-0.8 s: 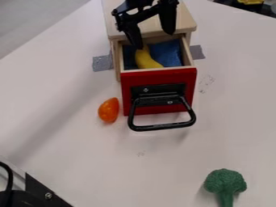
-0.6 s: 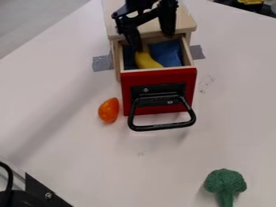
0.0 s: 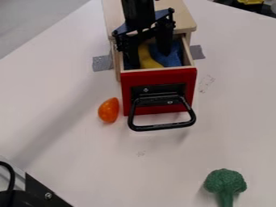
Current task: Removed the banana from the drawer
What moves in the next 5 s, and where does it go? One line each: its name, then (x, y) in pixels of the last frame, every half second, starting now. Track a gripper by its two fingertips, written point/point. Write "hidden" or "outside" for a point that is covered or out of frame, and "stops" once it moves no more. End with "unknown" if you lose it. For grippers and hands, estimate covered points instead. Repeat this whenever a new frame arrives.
yellow toy banana: (148, 61) (150, 61) (160, 61) (169, 61) (174, 48) (177, 34) (178, 29) (177, 27) (178, 18) (141, 7) (108, 0)
red-fronted wooden drawer: (156, 77) (157, 77) (159, 77) (162, 77) stops
black robot gripper: (135, 67)/(166, 55) (137, 70)/(167, 57) (148, 69)/(172, 58) (159, 69)/(178, 59) (163, 54)/(179, 44) (165, 37)/(179, 27) (165, 32)/(178, 21) (164, 30)/(178, 19) (164, 21)/(179, 10) outside (100, 0)/(111, 0)

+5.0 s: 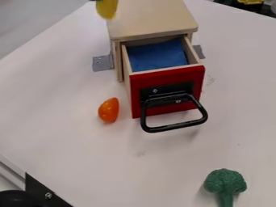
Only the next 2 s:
yellow toy banana: (108, 0) (97, 24) (89, 45) (85, 51) (81, 57)
black robot gripper: (100, 0)/(111, 0) (88, 28)/(99, 19) (79, 48)/(90, 37) (74, 51)/(87, 40) (68, 54)/(84, 44)

